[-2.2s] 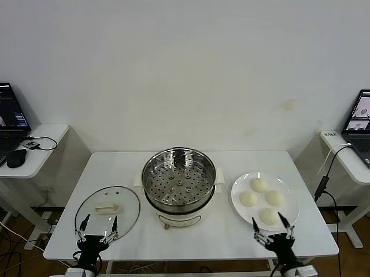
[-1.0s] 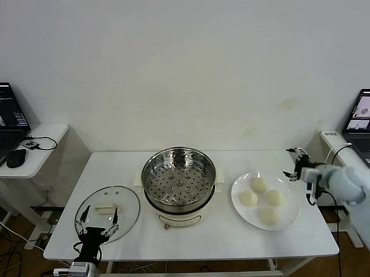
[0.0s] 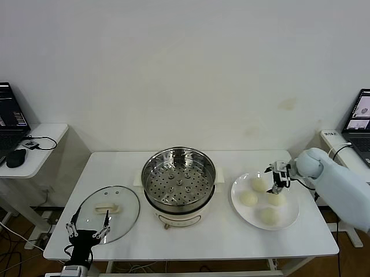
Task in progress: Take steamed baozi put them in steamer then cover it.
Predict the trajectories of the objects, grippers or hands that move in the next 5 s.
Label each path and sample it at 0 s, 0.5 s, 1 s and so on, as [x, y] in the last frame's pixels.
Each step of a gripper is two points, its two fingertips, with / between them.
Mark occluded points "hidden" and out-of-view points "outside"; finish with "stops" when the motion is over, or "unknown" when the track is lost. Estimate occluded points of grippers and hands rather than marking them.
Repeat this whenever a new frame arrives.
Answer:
white baozi: [260, 185] [260, 185] [259, 184] [260, 181] [257, 163] [228, 143] [197, 145] [176, 158] [178, 163] stops
robot's left gripper: [79, 208]/[106, 210] [76, 208]/[103, 210] [74, 208]/[102, 210] [72, 209]/[100, 210] [74, 208]/[102, 209] [74, 207]/[101, 207] [70, 206]/[97, 206] [70, 207]/[97, 206] [70, 207]/[97, 206] [69, 207]/[96, 206] [71, 205]/[98, 204]
robot's right gripper: [264, 174]/[265, 193] [261, 176]/[262, 193] [259, 179]/[260, 193] [260, 177]/[261, 189] [256, 149]/[257, 163] [215, 131]/[219, 146] [175, 146]/[184, 158] [172, 158]/[184, 166] [171, 161]/[186, 170] [176, 146]/[193, 158] [222, 146]/[233, 166]

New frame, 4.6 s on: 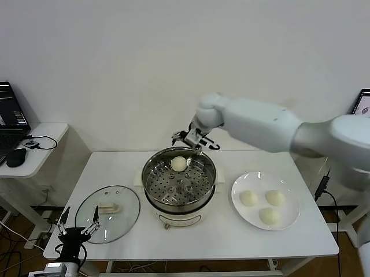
white baozi: [249, 199] [249, 199] [249, 199] [249, 199] [248, 198] [244, 191] [234, 175] [224, 158] [207, 153] [177, 168] [159, 177]
robot's left gripper: [69, 207]/[96, 206] [71, 204]/[98, 204] [71, 205]/[98, 204] [70, 205]/[97, 205] [68, 206]/[95, 205] [68, 207]/[95, 206] [68, 206]/[95, 205] [70, 202]/[97, 201] [68, 200]/[95, 199] [63, 200]/[91, 199] [61, 200]/[89, 199]
robot's right gripper: [181, 142]/[198, 157] [232, 151]/[242, 171] [254, 175]/[261, 196] [257, 187]/[262, 207] [250, 190]/[254, 209] [247, 193]/[250, 207] [250, 183]/[252, 196] [236, 147]/[238, 162] [192, 146]/[194, 161] [166, 164]/[167, 178] [159, 173]/[160, 188]

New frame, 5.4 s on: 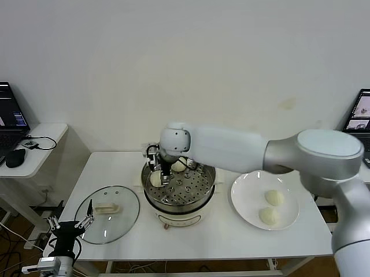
white baozi: [269, 216] [269, 216] [269, 216] [269, 216] [269, 216] [269, 216] [268, 214] [268, 204] [255, 167] [212, 155] [183, 173]
robot's right gripper: [164, 162]/[166, 183] [208, 152]/[215, 173] [254, 176]/[261, 198] [270, 200]/[278, 221] [274, 206]/[281, 227] [270, 206]/[276, 226] [268, 209]/[272, 225] [269, 196]/[273, 212] [253, 154]/[257, 170] [203, 143]/[209, 160] [176, 173]/[187, 186]

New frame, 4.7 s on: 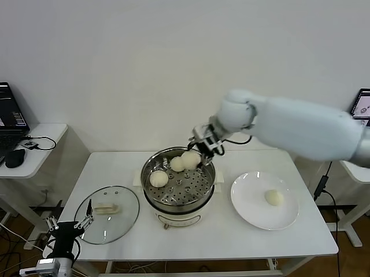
white baozi: [191, 160] [176, 185] [176, 189] [176, 192] stops
white baozi: [275, 198] [275, 198] [275, 198] [275, 198] [275, 198] [275, 198] [275, 198] [275, 198] [274, 198] [274, 192] [267, 167]
robot's right gripper: [186, 157]/[195, 172] [171, 182]/[184, 193] [169, 190]/[185, 199] [168, 179]/[188, 191] [208, 151]/[223, 170] [261, 166]/[269, 187] [283, 183]/[289, 204] [281, 189]/[286, 208] [276, 191]/[279, 207] [275, 189]/[278, 202] [266, 159]/[268, 173]

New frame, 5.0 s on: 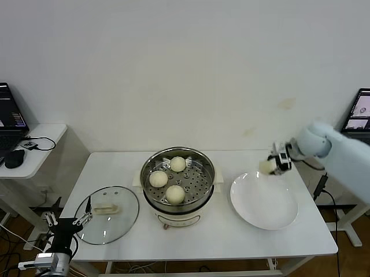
white baozi: [267, 167] [224, 147] [194, 160] [194, 169] [193, 177] stops
robot's left gripper: [59, 197]/[88, 197] [59, 196]/[88, 196] [58, 198]/[87, 196] [58, 198]/[87, 197] [58, 198]/[87, 197] [56, 197]/[85, 195] [51, 195]/[80, 194] [53, 188]/[79, 196] [77, 189]/[86, 203] [93, 199]/[96, 214] [101, 195]/[104, 210]
robot's right gripper: [266, 159]/[268, 173] [224, 142]/[226, 156] [197, 155]/[197, 169] [195, 168]/[195, 182] [197, 166]/[197, 185] [200, 154]/[198, 176] [210, 140]/[196, 160] [261, 166]/[239, 173] [301, 199]/[277, 199] [310, 212]/[284, 210] [310, 219]/[283, 217]

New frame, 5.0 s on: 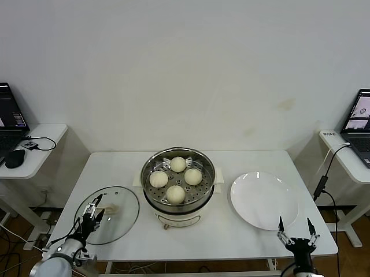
glass lid with cream handle: [107, 215] [107, 215] [107, 215] [103, 211] [94, 201] [85, 191] [94, 183] [131, 177] [161, 172] [170, 174] [179, 175]
robot's left gripper: [101, 195]/[104, 210] [102, 189]/[105, 204] [102, 187]/[106, 201] [102, 190]/[106, 200] [104, 195]/[105, 196] [90, 183]/[91, 184] [75, 156]/[76, 157] [119, 150]/[120, 152] [162, 149]/[162, 151] [176, 151]/[176, 153] [180, 153]/[180, 154]
robot's right gripper: [310, 219]/[283, 217] [307, 222]/[281, 220] [302, 224]/[276, 223] [298, 226]/[273, 225] [295, 226]/[270, 226] [290, 225]/[265, 226] [289, 225]/[264, 226] [289, 226]/[264, 226] [284, 227]/[260, 228] [281, 228]/[257, 229] [279, 229]/[255, 230]

